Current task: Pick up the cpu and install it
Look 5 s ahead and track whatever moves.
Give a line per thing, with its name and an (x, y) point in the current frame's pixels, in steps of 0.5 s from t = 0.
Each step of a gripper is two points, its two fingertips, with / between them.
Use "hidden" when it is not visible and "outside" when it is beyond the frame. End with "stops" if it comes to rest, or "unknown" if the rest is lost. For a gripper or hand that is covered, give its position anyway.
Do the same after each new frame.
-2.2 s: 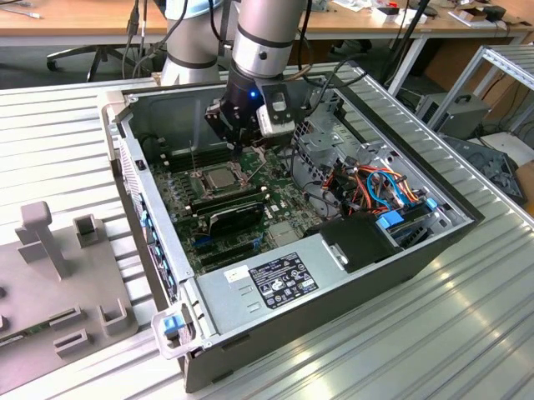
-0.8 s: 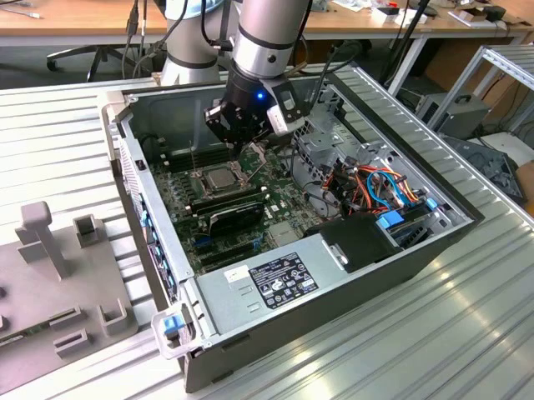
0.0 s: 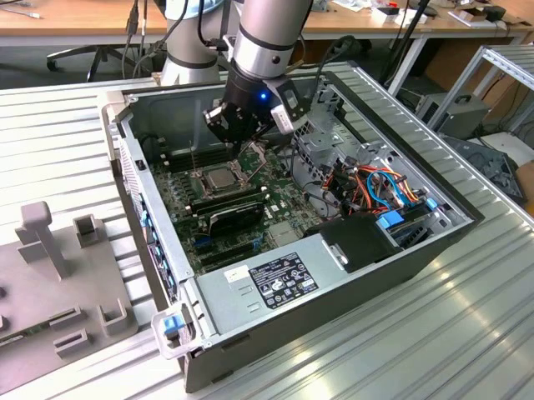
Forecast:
gripper: (233, 153)/(233, 153) (232, 153)/(232, 153) (232, 153)/(232, 153) (233, 153)/(233, 153) (235, 151)/(235, 151) (236, 148)/(236, 148) (237, 146)/(237, 146) (238, 144)/(238, 144) (239, 142)/(239, 143) (240, 141)/(240, 141) (243, 139)/(242, 139)

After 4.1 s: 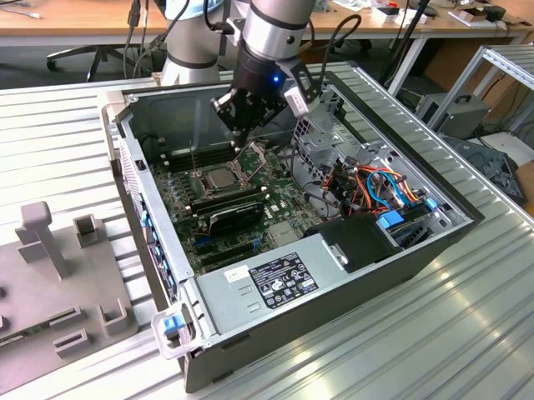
gripper: (239, 142)/(239, 142) (241, 140)/(240, 140) (244, 139)/(244, 139) (252, 138)/(252, 138) (266, 136)/(266, 136) (272, 137)/(272, 137) (273, 140)/(273, 140) (272, 144)/(272, 144) (271, 146)/(271, 146) (269, 147)/(269, 147) (267, 150)/(267, 151)

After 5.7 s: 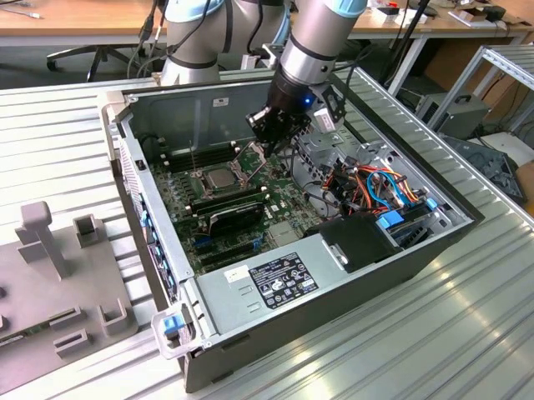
metal CPU socket load plate: (249, 162) (249, 162) (248, 161) (247, 161) (246, 161) (245, 160) (244, 160) (243, 160) (242, 160) (239, 160) (235, 163)
gripper: (265, 152)/(265, 152) (264, 151)/(264, 151) (263, 150)/(263, 150) (261, 150)/(260, 150) (259, 150)/(259, 150) (257, 150)/(257, 150) (255, 150)/(254, 150) (253, 151)/(252, 151) (250, 151)/(250, 151) stops

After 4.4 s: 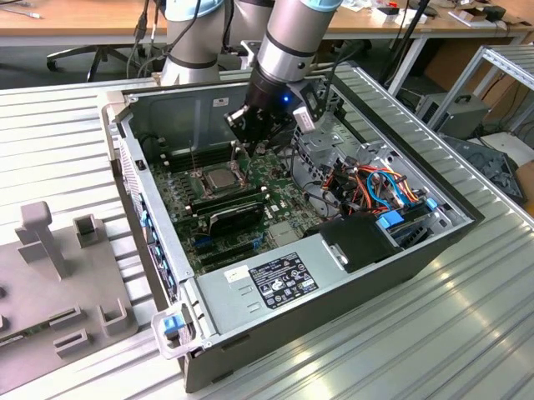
metal CPU socket load plate: (240, 160) (236, 162) (232, 164) (228, 167) (220, 177) stops
gripper: (248, 152)/(248, 152) (247, 152)/(247, 152) (247, 151)/(246, 151) (246, 151)/(246, 151) (246, 151)/(246, 151) (246, 152)/(245, 152) (245, 152)/(244, 152) (234, 156)/(234, 156) (221, 162)/(220, 162) (216, 167)/(216, 167) (211, 169)/(211, 169)

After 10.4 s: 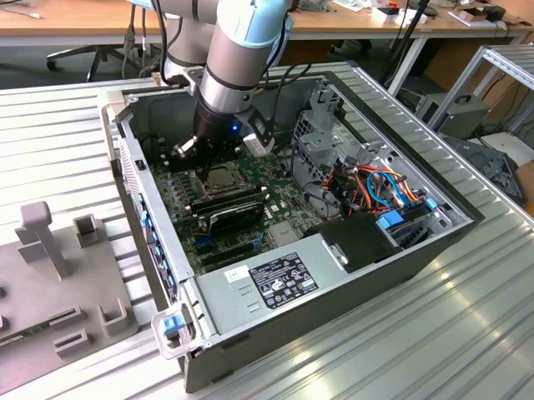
gripper: (202, 174)/(202, 174) (202, 171)/(202, 171) (202, 169)/(201, 169) (201, 171)/(201, 171) (198, 168)/(198, 168) (197, 163)/(197, 163) (197, 162)/(197, 162) (195, 163)/(194, 163) (191, 163)/(190, 163) (193, 167)/(192, 167) (196, 173)/(195, 173)

